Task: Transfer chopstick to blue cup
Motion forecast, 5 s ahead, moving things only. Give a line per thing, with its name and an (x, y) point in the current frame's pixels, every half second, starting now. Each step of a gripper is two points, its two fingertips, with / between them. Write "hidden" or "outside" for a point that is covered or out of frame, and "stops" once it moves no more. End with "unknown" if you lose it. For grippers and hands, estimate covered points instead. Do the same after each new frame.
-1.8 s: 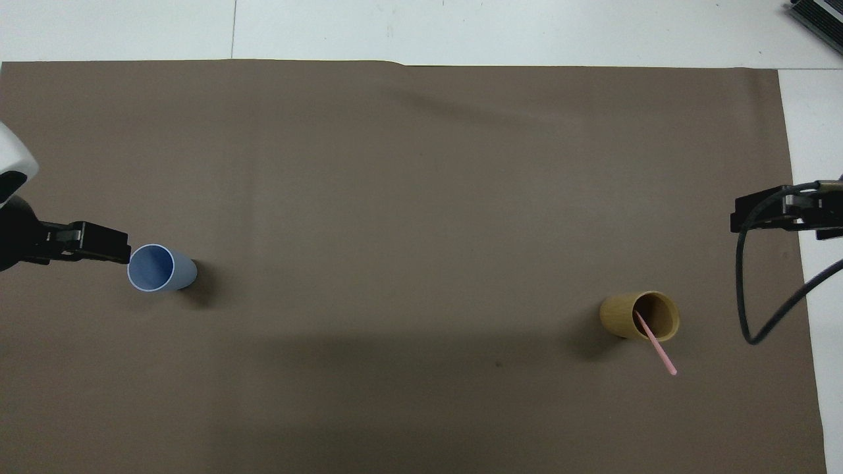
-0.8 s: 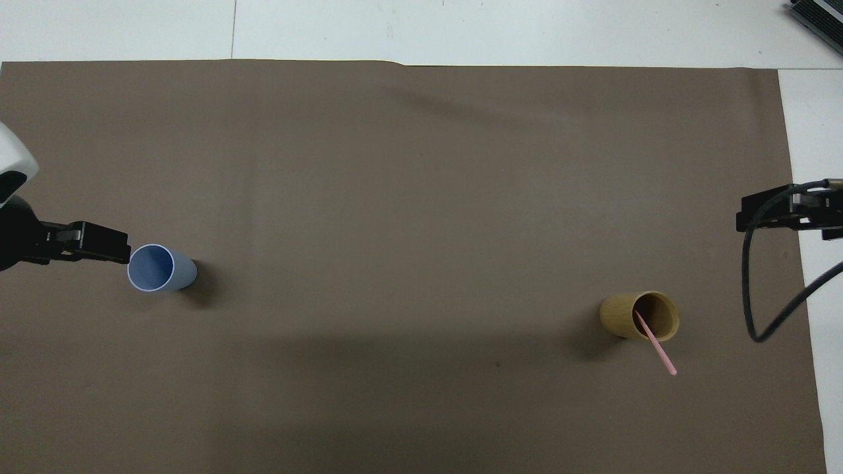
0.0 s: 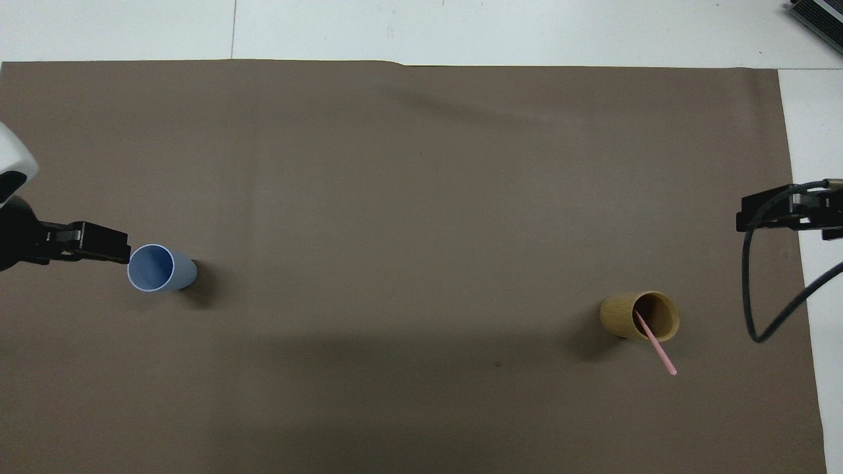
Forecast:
robot's left gripper: (118, 254)/(38, 256) (118, 254)/(38, 256) (118, 254)/(38, 256) (118, 254)/(38, 256) (118, 254)/(38, 256) (118, 254)/(38, 256) (118, 254)/(38, 256) (117, 254)/(38, 256) (94, 258)/(17, 263) (104, 265)/(46, 266) (135, 259)/(81, 257)

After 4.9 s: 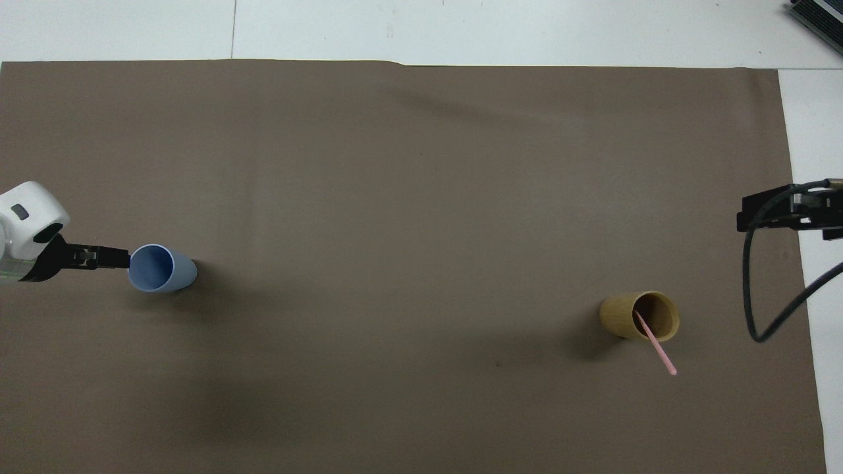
blue cup: (161, 269) (161, 266) (162, 261) (289, 260) (375, 285) (377, 283) (361, 282) stops
robot's left gripper: (129, 260)/(73, 259) (138, 259)/(110, 258) (135, 257)/(132, 257) (247, 251)/(244, 252) (355, 286)/(352, 286) (342, 278)/(339, 278) (338, 277)/(333, 278) (348, 275)/(324, 278) (314, 244)/(253, 250) (221, 212)/(152, 214) (140, 202)/(68, 210)
robot's right gripper: (824, 230)/(743, 222) (824, 230)/(743, 222) (824, 230)/(744, 222) (824, 230)/(744, 222) (825, 230)/(745, 222) (834, 230)/(753, 221) (835, 230)/(754, 221) (828, 226)/(748, 218) (809, 239)/(731, 231) (772, 278)/(701, 272) (720, 312)/(657, 308)

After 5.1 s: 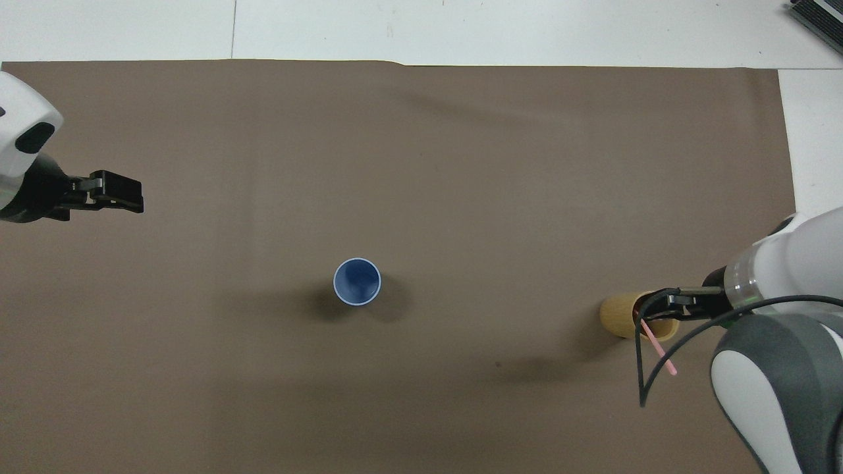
tan cylindrical cup: (639, 316) (639, 316) (639, 316) (634, 316) (622, 311) (625, 294) (626, 280) (626, 279) (626, 279) hidden hidden
pink chopstick: (652, 337) (652, 337) (652, 337) (649, 336) (645, 331) (654, 315) (659, 305) (663, 303) (648, 296) (435, 287) (375, 285)
robot's left gripper: (131, 203)/(58, 211) (122, 211)/(43, 218) (110, 212)/(30, 220) (91, 217)/(9, 228) (101, 221)/(19, 230) (86, 219)/(5, 231) (79, 219)/outside stops
robot's right gripper: (711, 317)/(648, 313) (696, 342)/(638, 342) (683, 355)/(647, 355) (672, 361)/(646, 361) (662, 360)/(657, 360) (678, 338)/(673, 338) (681, 339)/(676, 338) (684, 333)/(679, 330) (562, 315)/(557, 311) (411, 296)/(407, 290) (358, 297)/(355, 291)

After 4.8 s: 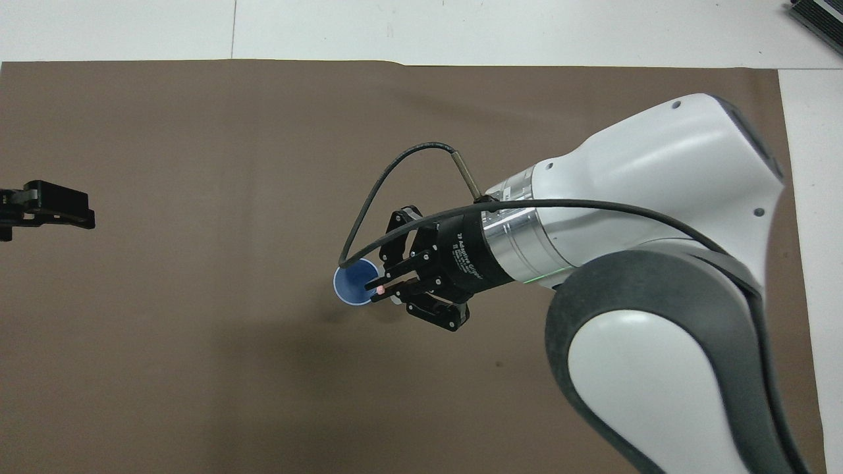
pink chopstick: (377, 284) (373, 286) (349, 283) (352, 286) (360, 291) (367, 304) stops
robot's right gripper: (375, 294)/(371, 288) (342, 297)/(339, 291) (331, 299)/(329, 294) (343, 295)/(340, 290) (353, 308)/(340, 276) (360, 313)/(338, 257) (395, 297)/(366, 244) (487, 241)/(449, 198) (611, 210)/(556, 184) (737, 227)/(662, 213) (766, 210)/(689, 193)

